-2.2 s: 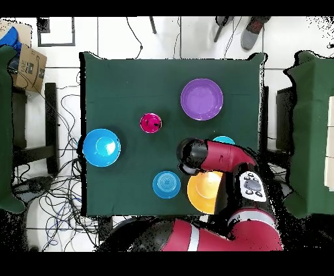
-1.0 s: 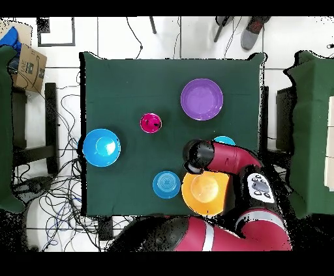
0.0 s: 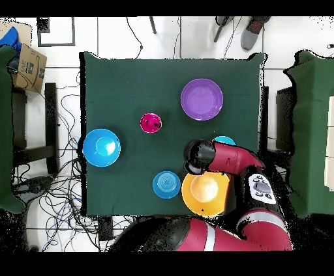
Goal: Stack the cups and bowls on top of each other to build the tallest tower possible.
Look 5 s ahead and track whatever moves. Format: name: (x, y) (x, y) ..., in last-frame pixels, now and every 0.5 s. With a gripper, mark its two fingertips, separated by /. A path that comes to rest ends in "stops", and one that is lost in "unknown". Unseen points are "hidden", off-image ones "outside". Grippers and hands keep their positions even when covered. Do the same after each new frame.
orange bowl: (205, 194) (205, 194) (205, 194) (205, 194) (205, 194) (205, 194) (205, 194) (205, 194) (205, 194) (208, 193) (212, 190)
gripper: (196, 159)/(205, 164) (194, 166)/(203, 171) (192, 169)/(201, 174) (192, 169)/(201, 174) (192, 170)/(200, 174) (191, 166)/(200, 171) (191, 166)/(199, 171) (191, 166)/(200, 171) (192, 165)/(200, 170) (193, 166)/(199, 169) (197, 168)/(197, 168)

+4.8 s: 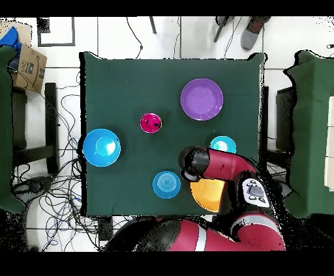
orange bowl: (213, 189) (211, 191) (211, 191) (212, 190) (215, 187) (217, 185) (218, 185) (218, 185) (204, 179) (205, 182) (206, 181)
gripper: (197, 168)/(197, 168) (198, 168)/(198, 168) (198, 168)/(198, 168) (199, 169)/(199, 169) (198, 169)/(198, 169) (199, 173)/(199, 173) (200, 175)/(200, 175) (199, 175)/(199, 175) (195, 173)/(204, 178) stops

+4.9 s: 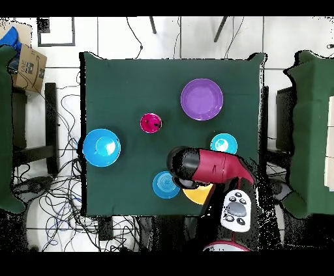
gripper: (196, 174)/(205, 178) (196, 174)/(206, 179) (192, 170)/(201, 176) (188, 156)/(195, 164) (188, 153)/(194, 161) (187, 155)/(193, 163) (189, 157)/(195, 165) stops

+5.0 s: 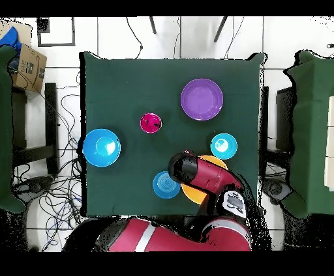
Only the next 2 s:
gripper: (191, 158)/(197, 165) (188, 160)/(193, 168) (185, 162)/(191, 169) stops

